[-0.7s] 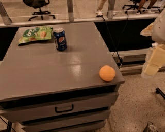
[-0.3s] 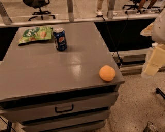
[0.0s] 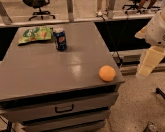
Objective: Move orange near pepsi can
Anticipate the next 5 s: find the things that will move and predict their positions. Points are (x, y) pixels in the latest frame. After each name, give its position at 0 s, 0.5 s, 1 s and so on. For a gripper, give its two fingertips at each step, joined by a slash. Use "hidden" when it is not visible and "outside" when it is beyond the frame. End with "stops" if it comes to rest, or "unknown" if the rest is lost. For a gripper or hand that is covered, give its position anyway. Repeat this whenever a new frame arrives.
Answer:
orange: (107, 73) (107, 73) (107, 73) (106, 73) (103, 72) (101, 69) (101, 57) (92, 50) (84, 46) (78, 44) (75, 44)
robot gripper: (140, 77)/(135, 36) (128, 86)/(123, 48) (119, 90)/(115, 58) (112, 90)/(109, 64) (106, 85)/(105, 66) (102, 78)/(103, 64) (101, 66)/(103, 53) (92, 59)/(93, 46) (84, 54)/(86, 43) (78, 52)/(80, 41) (75, 52)/(77, 40)

